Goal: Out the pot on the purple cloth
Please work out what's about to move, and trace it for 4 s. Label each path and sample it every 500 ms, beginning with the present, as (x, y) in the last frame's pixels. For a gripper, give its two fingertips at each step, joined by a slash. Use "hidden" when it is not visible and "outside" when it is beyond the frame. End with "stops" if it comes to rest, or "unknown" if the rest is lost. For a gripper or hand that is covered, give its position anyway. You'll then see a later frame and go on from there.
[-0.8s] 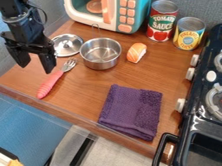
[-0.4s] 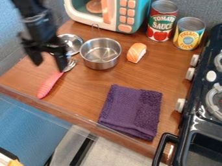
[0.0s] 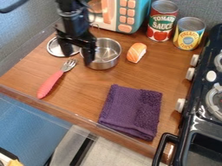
small steel pot: (101, 53) (99, 54) (92, 54) (85, 55) (91, 53) (103, 79) (104, 92) (102, 96) (101, 99)
fork with pink handle: (56, 78) (56, 78) (54, 78) (52, 78) stops
black robot gripper: (67, 56)/(88, 64) (88, 57)/(105, 67) (91, 59)/(102, 67) (94, 60)/(99, 67) (102, 56)/(107, 62) (116, 89)/(121, 93) (117, 99)/(127, 105) (113, 97)/(130, 107) (110, 95)/(132, 107)

